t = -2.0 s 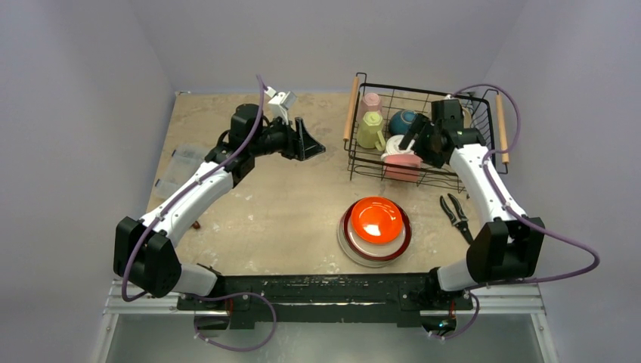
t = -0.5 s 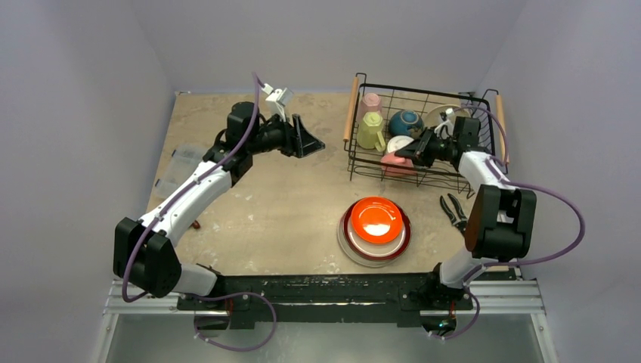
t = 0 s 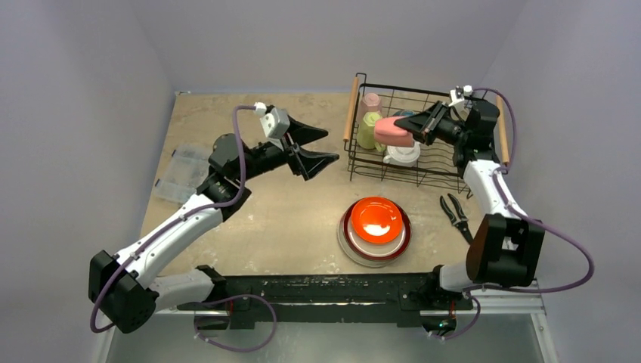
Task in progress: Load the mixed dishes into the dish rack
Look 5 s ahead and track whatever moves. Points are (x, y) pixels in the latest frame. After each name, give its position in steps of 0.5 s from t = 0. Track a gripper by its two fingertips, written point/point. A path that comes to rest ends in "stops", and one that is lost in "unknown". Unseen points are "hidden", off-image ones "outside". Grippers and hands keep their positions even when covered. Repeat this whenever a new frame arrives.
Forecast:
salmon pink mug: (394, 131) (361, 136) (354, 140) (349, 142) (347, 146) (375, 134) (385, 152) (375, 154) stops
left gripper: (329, 132)/(340, 156) (330, 129)/(340, 165) (335, 127)/(344, 164) (340, 124)/(349, 163) (340, 130)/(348, 165) (373, 125)/(372, 148) (388, 143)/(384, 161) (379, 144)/(375, 163) stops
right gripper: (395, 121)/(404, 132) (362, 127)/(372, 135) (356, 131)/(366, 139) (352, 133)/(362, 141) (352, 135)/(362, 141) (410, 115)/(427, 134) (427, 131)/(433, 149) (422, 138)/(428, 154) (412, 147)/(417, 166) (406, 144)/(411, 164) (407, 145)/(410, 160)

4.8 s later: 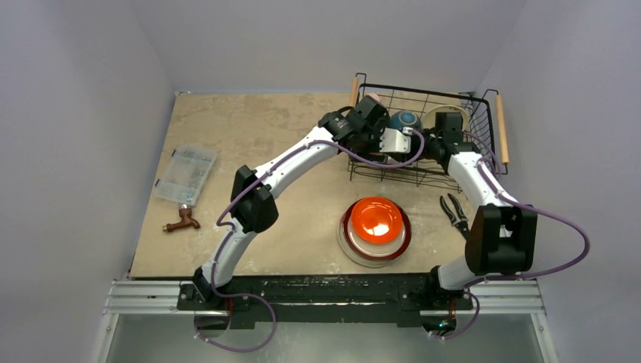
beige plate: (446, 119) (445, 121) (445, 122) (444, 124) (439, 136) (432, 142) stops
left gripper: (377, 144)/(373, 163) (375, 145)/(371, 164) (374, 145)/(370, 164) (374, 145)/(370, 164) (373, 145)/(369, 164) (371, 144)/(366, 164) (367, 142)/(362, 162) (362, 140)/(357, 159) (357, 138)/(352, 156) (353, 135)/(348, 153) (348, 133)/(343, 150)

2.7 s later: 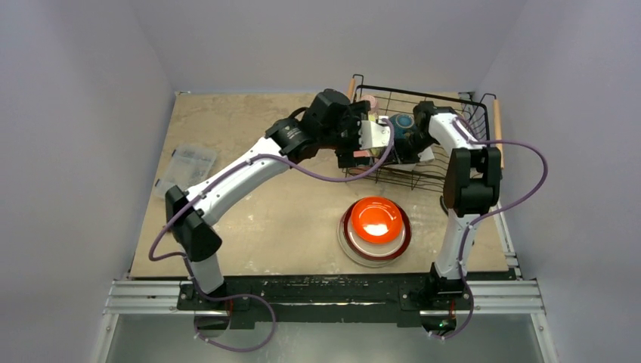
left gripper: (370, 143)/(365, 163) (365, 141)/(360, 161) (360, 139)/(355, 158) (355, 137)/(350, 155) (350, 134)/(346, 152) (346, 132)/(341, 149) (341, 130)/(336, 146) (336, 127)/(331, 143) (331, 125)/(327, 140) (327, 123)/(322, 137) (322, 121)/(317, 134)
right gripper: (397, 151)/(402, 162) (398, 151)/(404, 162) (400, 151)/(406, 163) (402, 151)/(408, 163) (403, 151)/(410, 163) (405, 151)/(412, 163) (407, 151)/(414, 163) (409, 150)/(416, 163) (410, 150)/(418, 163) stops

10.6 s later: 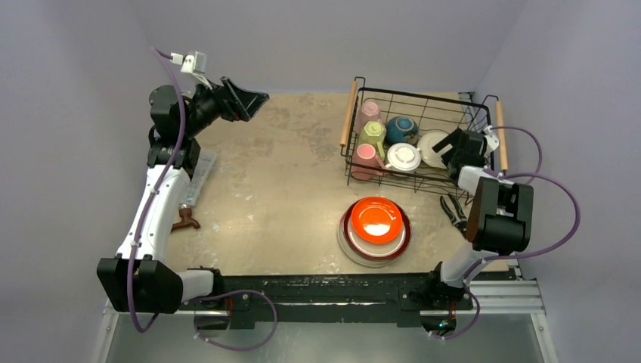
beige plate: (435, 148) (435, 148) (436, 148) (436, 148) (436, 148) (437, 146) (438, 143) (438, 140) (439, 136) (439, 133) (440, 130)
left gripper: (268, 95)/(264, 101) (268, 94)/(264, 100) (267, 93)/(263, 99) (266, 92)/(262, 98) (265, 91)/(262, 97) (267, 94)/(264, 100) (278, 108)/(275, 113) (288, 121)/(285, 127) (298, 135)/(295, 140) (308, 148)/(305, 153) (318, 162)/(315, 166)
right gripper: (433, 148)/(444, 163) (433, 148)/(444, 163) (434, 148)/(445, 163) (435, 148)/(446, 163) (435, 148)/(446, 163) (434, 150)/(445, 166) (430, 159)/(441, 174) (425, 168)/(436, 182) (420, 177)/(432, 191) (415, 186)/(427, 199) (410, 194)/(423, 207)

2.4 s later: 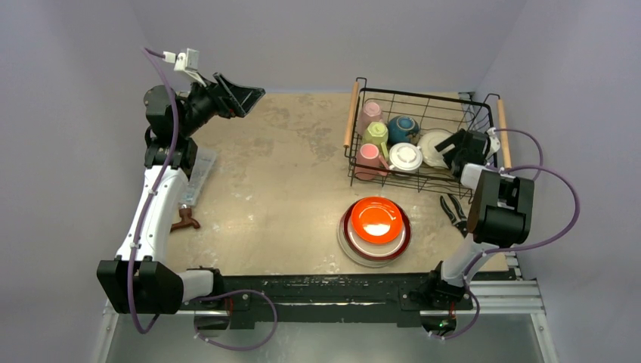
beige plate: (437, 147) (437, 144) (438, 141) (439, 137) (439, 134) (440, 131) (441, 127) (441, 124) stops
left gripper: (264, 90)/(261, 96) (275, 104)/(272, 110) (285, 117)/(282, 123) (295, 131)/(292, 136) (305, 144)/(302, 149) (315, 158)/(312, 163) (325, 171)/(322, 176) (335, 185)/(332, 189) (344, 197)/(340, 201) (341, 199)/(338, 203) (337, 199)/(334, 203)
right gripper: (436, 147)/(447, 163) (431, 156)/(442, 172) (426, 165)/(438, 180) (421, 174)/(433, 188) (417, 183)/(429, 196) (412, 192)/(424, 205) (407, 201)/(420, 213) (402, 210)/(415, 221) (398, 218)/(409, 228) (394, 220)/(401, 226) (396, 211)/(400, 216)

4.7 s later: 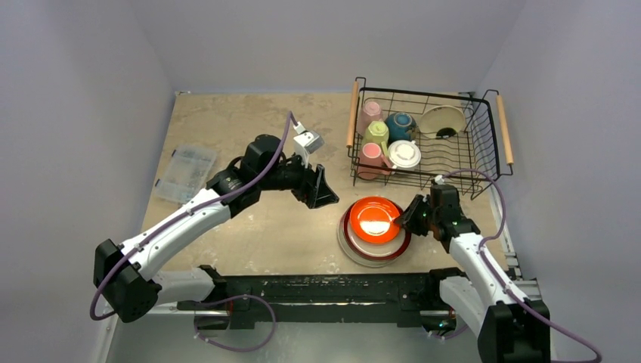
orange plate: (376, 220) (376, 206) (362, 195) (348, 188) (330, 177) (312, 162) (326, 173) (335, 177) (343, 171) hidden (456, 127)
left gripper: (339, 199)/(335, 203) (336, 200)/(333, 204) (335, 194)/(333, 199) (331, 184)/(328, 189) (316, 174)/(314, 178) (297, 162)/(295, 166) (312, 170)/(310, 173) (312, 170)/(317, 180) (298, 158)/(318, 180) stops
right gripper: (394, 221)/(399, 225) (398, 205)/(402, 210) (386, 188)/(389, 193) (373, 182)/(378, 189) (354, 175)/(364, 187) (335, 169)/(350, 183) (339, 171)/(347, 179) (351, 169)/(355, 174) (383, 148)/(387, 153) (429, 120)/(433, 125) (433, 121)/(436, 126)

